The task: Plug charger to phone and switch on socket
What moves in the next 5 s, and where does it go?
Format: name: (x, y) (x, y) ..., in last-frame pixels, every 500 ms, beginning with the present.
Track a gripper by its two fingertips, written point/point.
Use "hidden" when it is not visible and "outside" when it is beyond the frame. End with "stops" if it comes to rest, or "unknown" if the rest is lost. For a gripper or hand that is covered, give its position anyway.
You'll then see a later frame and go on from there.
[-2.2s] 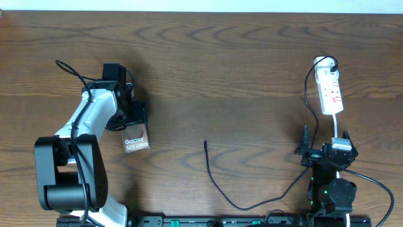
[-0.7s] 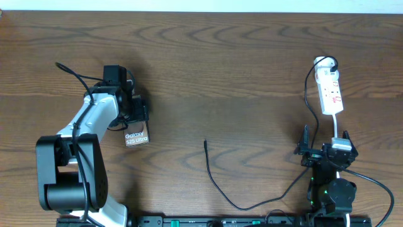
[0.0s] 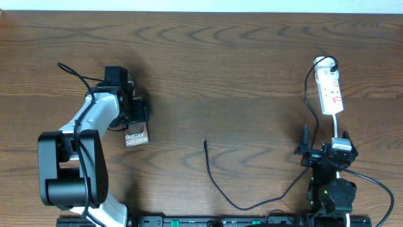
Galaxy smartphone: (134, 122) (134, 121) (134, 120) (135, 121) (135, 121) (135, 121) (134, 121) (133, 121) (134, 121) (134, 118) (138, 108)

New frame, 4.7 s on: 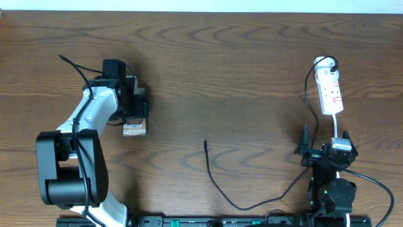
Galaxy smartphone: (134, 112) (140, 105) (159, 76) (168, 42) (164, 27) (158, 26) stops
robot's left gripper: (125, 113)/(146, 112) (129, 109)/(149, 107) (154, 85)/(170, 81) (169, 44)/(172, 30) (171, 39)/(166, 15) (161, 38)/(152, 12) stops

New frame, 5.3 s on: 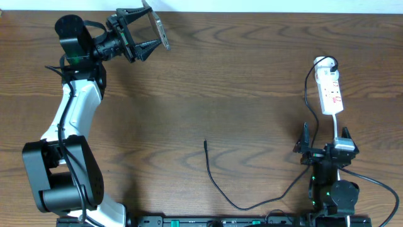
Galaxy smartphone: (156, 25) (157, 25) (166, 31) (170, 39) (175, 43) (190, 46) (202, 49) (210, 52) (219, 54) (222, 57) (219, 59)
robot's left gripper: (161, 37)/(152, 12) (161, 37)/(153, 12) (174, 44)/(170, 20) (168, 48)/(167, 27) (176, 52)/(179, 31) (190, 56)/(194, 36) (203, 61)/(209, 41) (211, 64)/(217, 45) (216, 67)/(222, 48) (218, 69)/(225, 50) (218, 70)/(226, 48)
robot's right gripper: (305, 123)/(342, 128) (292, 96)/(327, 92) (253, 77)/(270, 67) (226, 81)/(238, 63) (207, 75)/(221, 67) (205, 73)/(220, 66) (206, 73)/(220, 66) (207, 72)/(221, 65) (210, 70)/(221, 64) (217, 65)/(219, 64) (219, 64)/(219, 64)

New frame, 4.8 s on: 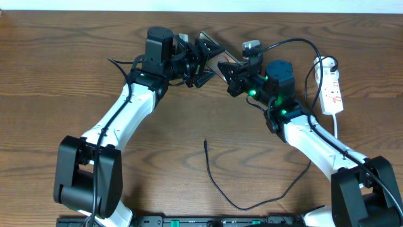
Galaxy smartphone: (220, 59) (219, 59) (221, 49) (242, 40) (221, 39) (201, 49) (197, 49) (196, 49) (196, 49) (195, 50) (180, 47)
robot's left gripper: (218, 69)/(225, 50) (216, 70)/(225, 45) (206, 55)/(210, 33) (183, 52)/(184, 32) (181, 47)/(183, 32) (183, 44)/(186, 30) (194, 40)/(199, 30) (194, 36)/(197, 28) (196, 31)/(196, 30) (196, 31)/(196, 30) (176, 26)/(177, 25)
robot's right gripper: (219, 64)/(220, 64) (218, 65)/(219, 65) (225, 55)/(225, 55) (243, 43)/(243, 43) (223, 44)/(223, 44) (201, 53)/(201, 53) (197, 54)/(197, 54) (196, 54)/(196, 54) (195, 54)/(195, 54) (194, 46)/(190, 64) (193, 44)/(190, 65)

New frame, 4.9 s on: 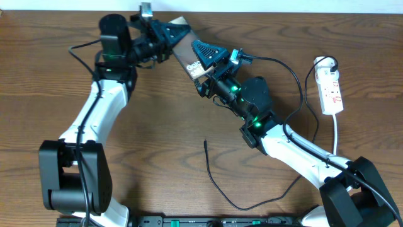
Galaxy smartphone: (190, 48) (138, 44) (132, 48) (126, 52) (123, 55) stops
black charger cable: (297, 180) (297, 180) (297, 180) (297, 180) (297, 180) (297, 180) (297, 180) (297, 180) (296, 179) (285, 171) (270, 158)
robot's left gripper: (186, 28)/(186, 27) (131, 25)/(131, 24) (126, 33)/(126, 33) stops
robot's right gripper: (194, 44)/(190, 65) (190, 48)/(194, 62) (180, 81)/(200, 88) (181, 130)/(208, 131) (187, 150)/(214, 149) (191, 152)/(212, 152) (193, 152)/(211, 151) (197, 150)/(206, 150) (203, 151)/(203, 151) (164, 130)/(164, 130) (148, 127)/(148, 127)

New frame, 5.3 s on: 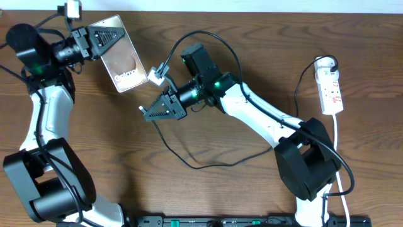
Galaxy smartphone: (119, 54) (119, 50) (120, 47) (120, 45) (120, 44) (120, 43) (120, 42) (119, 42) (120, 43) stops
black charger cable: (265, 152) (262, 148) (259, 143) (257, 140) stops
robot's left gripper: (125, 33)/(125, 33) (123, 27)/(123, 26) (121, 23)/(121, 23) (121, 23)/(121, 22) (121, 23)/(121, 22) (120, 22)/(120, 21) (119, 20)/(119, 19) (120, 20)/(120, 20) (122, 20)/(122, 20) (122, 21)/(122, 21) (124, 23)/(124, 23)
robot's right gripper: (146, 116)/(146, 116) (143, 102)/(143, 102) (145, 91)/(145, 91) (146, 86)/(146, 86) (146, 85)/(146, 85) (144, 85)/(144, 85) (144, 85)/(144, 85) (144, 85)/(144, 85) (143, 87)/(143, 87) stops

